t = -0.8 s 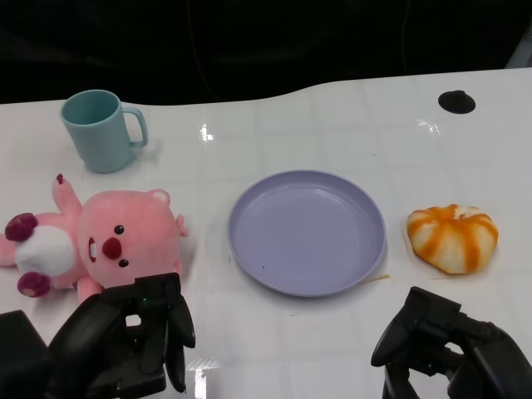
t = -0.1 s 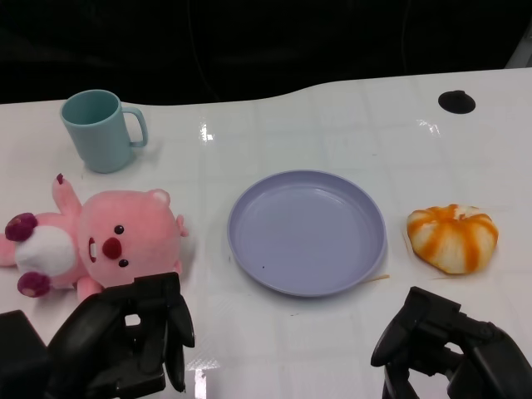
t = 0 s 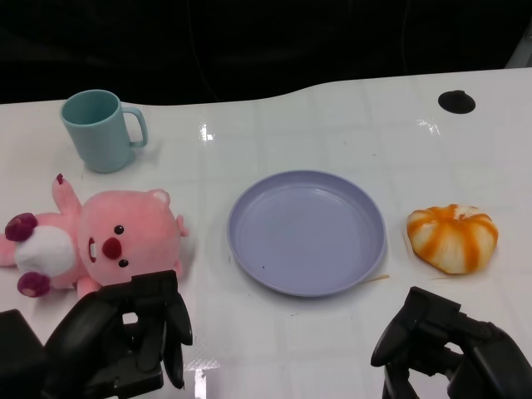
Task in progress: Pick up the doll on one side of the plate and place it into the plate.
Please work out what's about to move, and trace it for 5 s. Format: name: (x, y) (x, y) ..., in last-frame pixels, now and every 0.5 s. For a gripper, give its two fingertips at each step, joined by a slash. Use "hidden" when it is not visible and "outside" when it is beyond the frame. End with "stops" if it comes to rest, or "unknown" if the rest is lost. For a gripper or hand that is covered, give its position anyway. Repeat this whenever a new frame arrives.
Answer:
pink plush doll: (100, 243) (100, 243) (100, 243) (100, 243) (100, 243) (100, 243) (100, 240) (103, 236) (117, 236) (141, 213) (164, 187)
left gripper: (155, 314)/(190, 344) (167, 283)/(216, 265) (175, 279)/(192, 199) (139, 271)/(152, 179) (104, 262)/(113, 160) (82, 267)/(88, 174) (71, 267)/(79, 196) (68, 260)/(80, 213) (89, 255)/(96, 219) (115, 232)/(112, 193) (135, 203)/(134, 162)

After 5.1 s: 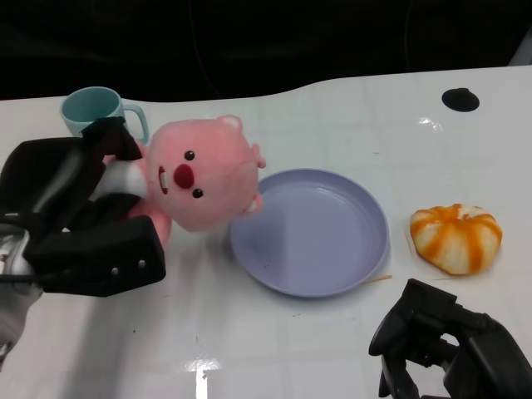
pink plush doll: (169, 182) (255, 174) (304, 180) (313, 204) (310, 195) stops
left gripper: (139, 198)/(138, 156) (222, 189)/(223, 149) (270, 190)/(273, 159) (271, 209)/(286, 160) (249, 219)/(279, 136) (216, 223)/(257, 174) (182, 227)/(234, 212) (172, 279)/(225, 276) (168, 309)/(218, 312) (167, 317)/(210, 324) (165, 324)/(203, 336)
right gripper: (407, 352)/(372, 353) (409, 355)/(374, 357) (410, 358)/(375, 361) (409, 359)/(374, 362) (409, 359)/(374, 362) (409, 359)/(374, 363) (409, 360)/(374, 364) (409, 360)/(374, 364) (409, 362)/(373, 366) (408, 365)/(373, 369) (408, 368)/(373, 372)

